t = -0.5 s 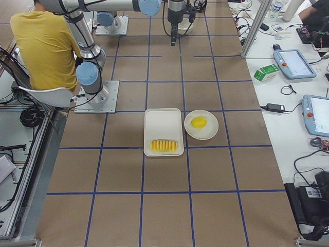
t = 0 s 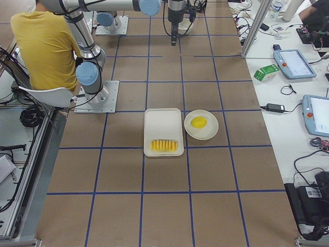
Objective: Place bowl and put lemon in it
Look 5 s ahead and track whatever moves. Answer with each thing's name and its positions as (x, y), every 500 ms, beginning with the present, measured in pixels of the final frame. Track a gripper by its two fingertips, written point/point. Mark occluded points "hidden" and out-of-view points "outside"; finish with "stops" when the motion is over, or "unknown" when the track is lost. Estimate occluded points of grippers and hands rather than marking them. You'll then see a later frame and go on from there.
white bowl: (184, 26) (184, 26) (184, 26) (184, 26) (184, 26) (184, 25) (184, 25) (185, 35) (185, 43) hidden (183, 51)
yellow lemon: (198, 122) (198, 122) (198, 122) (198, 122) (198, 122) (198, 122) (198, 122) (197, 119) (195, 113) (193, 83) (189, 56)
left gripper: (174, 46)/(174, 42) (183, 64)/(183, 60) (193, 82)/(192, 77) (202, 100)/(202, 95) (203, 110)/(202, 103) (204, 119)/(203, 112) (206, 129)/(204, 120) (203, 125)/(201, 116) (200, 118)/(199, 110) (197, 89)/(196, 81) (190, 61)/(190, 53)
right gripper: (184, 18)/(184, 15) (184, 18)/(184, 16) (184, 18)/(184, 16) (184, 19)/(184, 16) (184, 20)/(184, 17) (184, 21)/(184, 19) (184, 22)/(184, 20) (184, 32)/(184, 30) (184, 41)/(184, 39) (182, 47)/(182, 44) (182, 43)/(182, 40)

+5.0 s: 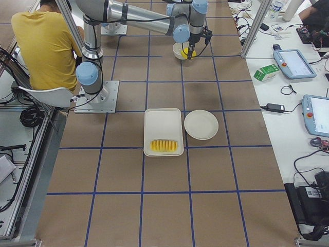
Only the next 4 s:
yellow lemon: (189, 53) (186, 49) (183, 46) (182, 49) stops
left gripper: (190, 59)/(189, 51) (187, 54)/(186, 47) (184, 51)/(183, 44) (184, 54)/(183, 47) (184, 54)/(183, 47) (184, 52)/(183, 46) (182, 47)/(182, 42) (178, 47)/(178, 43) (176, 47)/(176, 43)
right gripper: (182, 43)/(182, 40) (183, 38)/(183, 35) (183, 34)/(183, 30) (184, 29)/(184, 26) (184, 25)/(184, 22) (184, 21)/(184, 18) (184, 19)/(184, 16) stops

